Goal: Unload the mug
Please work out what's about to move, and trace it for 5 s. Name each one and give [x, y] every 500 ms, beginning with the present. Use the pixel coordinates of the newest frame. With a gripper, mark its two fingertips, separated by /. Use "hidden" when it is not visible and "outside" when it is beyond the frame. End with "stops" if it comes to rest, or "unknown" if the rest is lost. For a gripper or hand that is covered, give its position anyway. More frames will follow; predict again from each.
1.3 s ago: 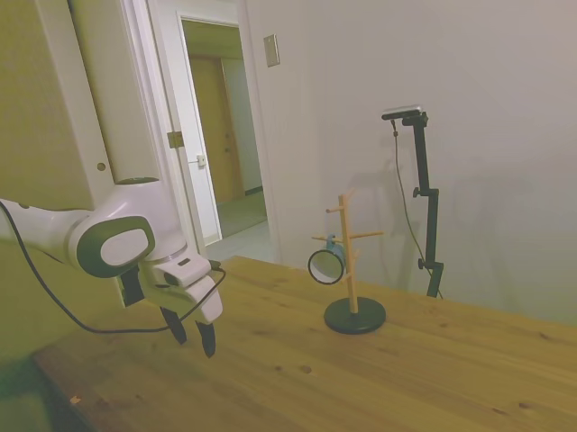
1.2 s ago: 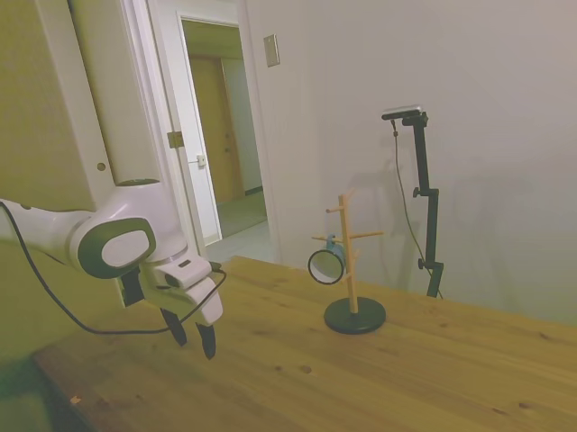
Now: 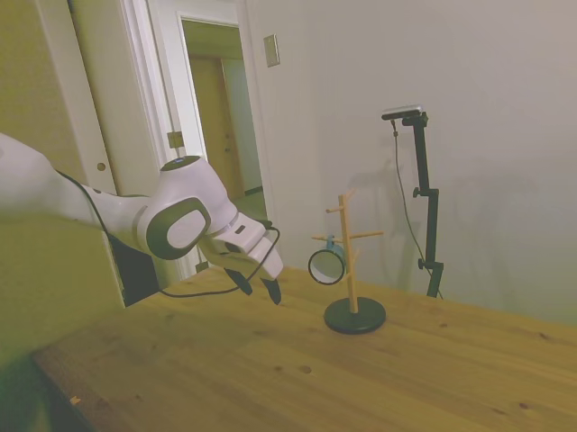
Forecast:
blue mug: [328, 264] [328, 264] [328, 264] [328, 264] [328, 264] [328, 264] [325, 263] [326, 262] [325, 261] [322, 258] [315, 255]
gripper: [276, 300]/[250, 292] [306, 283]/[280, 275] [327, 270]/[300, 266] [326, 263]/[299, 261] [321, 264]/[295, 263] [323, 267]/[297, 267] [324, 262]/[298, 262] [323, 262]/[302, 263] [317, 262]/[307, 262] [313, 261]/[312, 261] [305, 257]/[305, 257]

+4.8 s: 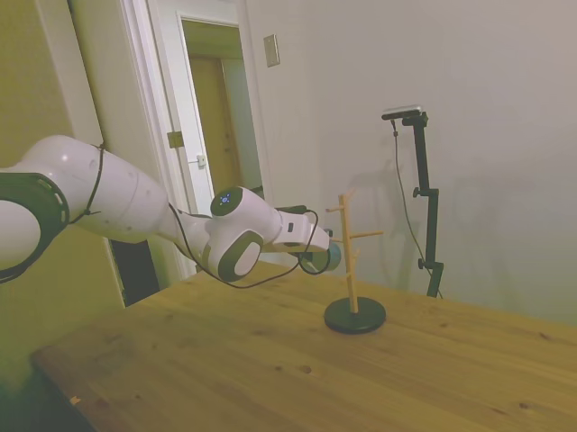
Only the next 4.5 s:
blue mug: [320, 256] [307, 253] [294, 249] [264, 264] [250, 296] [258, 318] [262, 333] stops
gripper: [310, 258]/[310, 258] [296, 257]/[296, 257] [281, 255]/[281, 255] [253, 268]/[253, 268] [239, 299]/[239, 299] [248, 329]/[248, 329] [248, 332]/[248, 332] [247, 333]/[247, 333] [252, 330]/[244, 329] [261, 323]/[241, 321]

